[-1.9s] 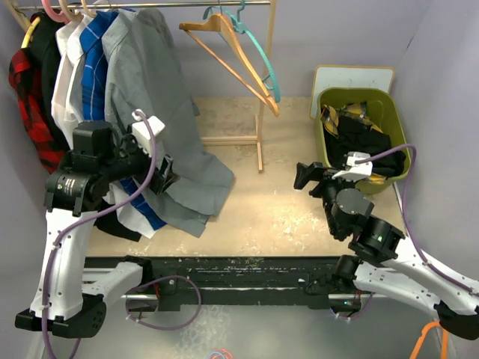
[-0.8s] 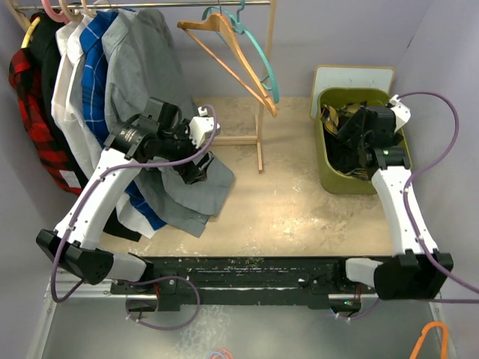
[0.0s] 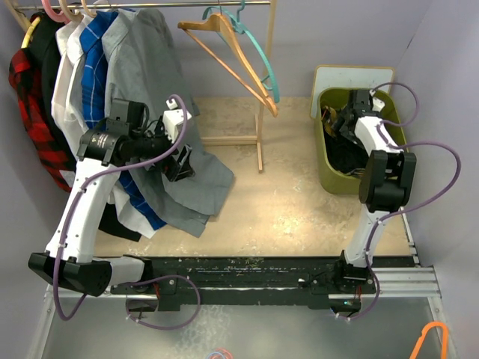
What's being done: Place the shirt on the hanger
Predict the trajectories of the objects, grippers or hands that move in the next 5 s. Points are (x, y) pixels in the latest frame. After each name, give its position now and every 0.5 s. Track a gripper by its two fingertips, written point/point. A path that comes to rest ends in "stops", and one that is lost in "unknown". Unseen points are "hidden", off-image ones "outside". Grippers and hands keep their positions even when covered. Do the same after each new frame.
black shirt: (361, 146) (358, 146) (355, 129) (351, 105) (314, 160) (272, 209) (258, 227) (258, 227) (258, 227) (269, 225) (268, 224)
robot's left gripper: (180, 152)/(194, 173) (179, 154)/(194, 173) (181, 155)/(195, 174) (183, 157)/(196, 177) (190, 171)/(194, 196) (191, 171)/(194, 196) (191, 184)/(198, 205) (182, 183)/(194, 203) (161, 176)/(179, 194) (174, 183)/(187, 205) (194, 178)/(201, 200)
robot's right gripper: (341, 132)/(361, 145) (357, 134)/(357, 134) (367, 103)/(368, 103) (369, 72)/(369, 72) (305, 151)/(305, 151) (247, 171)/(243, 160) (259, 164)/(275, 147) (242, 209)/(262, 198) (228, 218)/(228, 218) (301, 183)/(301, 183) (272, 185)/(297, 181)

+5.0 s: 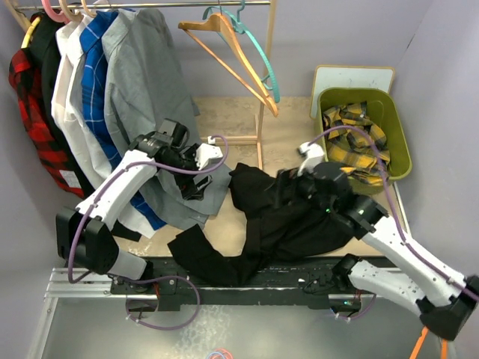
black shirt: (268, 224) (268, 224) (268, 224) (268, 224) (264, 221) (262, 219) (260, 217) stops
robot's left gripper: (196, 176)/(203, 198) (219, 159)/(220, 185) (241, 180)/(232, 203) (240, 190)/(240, 190) (233, 158)/(233, 158) (228, 151)/(228, 151) (223, 145)/(223, 145) (223, 145)/(223, 145) (220, 146)/(220, 146) (218, 149)/(218, 149) (206, 156)/(206, 156)
robot's right gripper: (265, 191)/(289, 184) (249, 230)/(275, 221) (243, 261)/(270, 255) (247, 258)/(274, 254) (239, 253)/(263, 237) (235, 263)/(247, 235) (247, 265)/(247, 235) (244, 256)/(241, 231) (237, 252)/(234, 235) (238, 240)/(238, 239) (235, 200)/(235, 200)

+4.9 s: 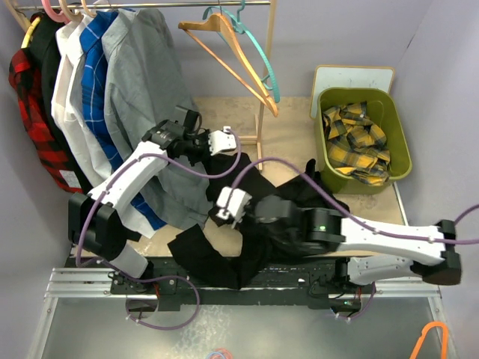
black shirt: (260, 217) (246, 208) (224, 188) (212, 199) (222, 217) (233, 219) stops
robot's left gripper: (209, 156)/(209, 156) (184, 140)/(184, 140) (136, 105)/(136, 105) (151, 113)/(151, 113) (194, 176)/(194, 176) (211, 150)/(212, 151) (191, 145)/(206, 163) (171, 153)/(189, 173) (155, 159)/(176, 172) stops
robot's right gripper: (232, 207)/(232, 207) (250, 174)/(250, 174) (251, 136)/(251, 136) (259, 150)/(259, 150) (285, 216)/(285, 216) (288, 197)/(313, 203) (261, 184)/(289, 177) (277, 163)/(301, 154) (288, 47)/(309, 45) (268, 60)/(288, 56) (258, 70)/(270, 67)

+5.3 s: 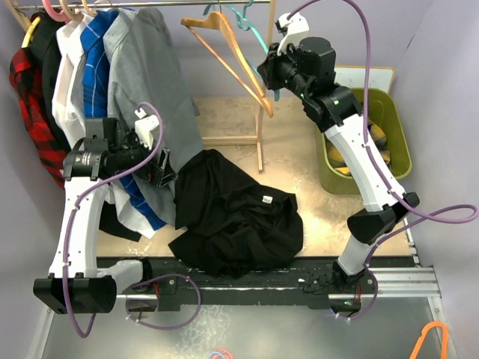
teal plastic hanger: (247, 43) (259, 44) (293, 81) (307, 134) (315, 188) (310, 204) (305, 212) (296, 204) (287, 193) (278, 185) (268, 179)
robot's left gripper: (158, 161)/(177, 175) (176, 167)/(193, 185) (213, 172)/(225, 193) (228, 174)/(238, 193) (233, 188)/(233, 188) (231, 185)/(237, 196) (231, 200)/(231, 200) (240, 184)/(240, 184) (241, 178)/(241, 178) (244, 164)/(244, 164) (246, 163)/(246, 163)
robot's right gripper: (260, 67)/(262, 66) (273, 60)/(274, 60) (302, 105)/(304, 105) (333, 179)/(334, 179) (331, 211)/(332, 211) (328, 230)/(330, 229) (324, 234)/(325, 234) (313, 224)/(314, 224) (303, 214)/(304, 213) (296, 206)/(297, 206) (284, 194)/(285, 194)

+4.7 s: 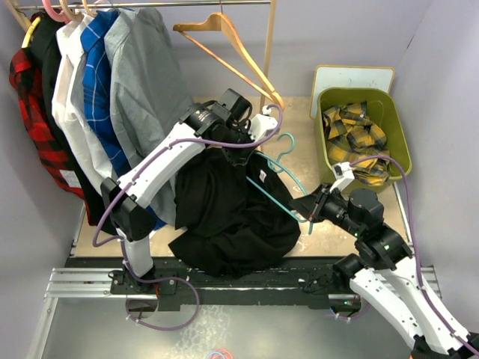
black shirt: (234, 213) (232, 212) (232, 211) (232, 211) (232, 209) (232, 210) (232, 211) (231, 213) (229, 215) (219, 212) (212, 208)
teal plastic hanger: (275, 181) (263, 177) (259, 174) (259, 175) (256, 178) (252, 182) (251, 183) (247, 185) (242, 186) (226, 172) (213, 158)
robot's left gripper: (246, 164)/(246, 164) (248, 161)/(248, 161) (249, 172)/(249, 172) (248, 189)/(248, 189) (201, 140)/(211, 160) (238, 141)/(233, 168) (250, 151)/(239, 175) (246, 169)/(243, 175) (240, 178)/(239, 179) (213, 173)/(212, 176) (198, 158)/(198, 160)
robot's right gripper: (290, 201)/(291, 201) (274, 192)/(275, 192) (268, 191)/(269, 191) (264, 195)/(265, 195) (265, 199)/(265, 198) (264, 202)/(264, 201) (263, 204)/(264, 203) (265, 204)/(266, 203) (266, 204)/(268, 203) (281, 193)/(298, 180) (265, 199)/(279, 193)

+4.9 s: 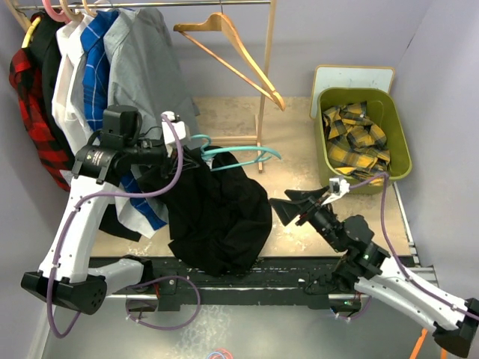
black shirt: (213, 208) (210, 206) (210, 206) (206, 204) (205, 208) (207, 205) (206, 198) (204, 193) (207, 210) (208, 216) (207, 217)
teal plastic hanger: (213, 159) (210, 156) (210, 156) (203, 155) (197, 164) (203, 160) (207, 149) (200, 149) (198, 185) (196, 198) (195, 196)
robot's left gripper: (200, 160)/(201, 162) (197, 157)/(197, 159) (198, 157)/(198, 159) (191, 155)/(191, 158) (184, 161)/(184, 164) (183, 153)/(184, 156) (200, 148)/(201, 150) (192, 148)/(193, 150) (191, 182)/(191, 185) (186, 187)/(185, 189) (183, 181)/(182, 184)
robot's right gripper: (269, 199)/(284, 191) (242, 194)/(255, 190) (239, 191)/(240, 191) (260, 177)/(260, 177) (269, 171)/(269, 171) (264, 163)/(264, 163) (211, 173)/(211, 172) (220, 205)/(232, 194) (254, 203)/(273, 178) (252, 206)/(257, 196) (247, 219)/(257, 201)

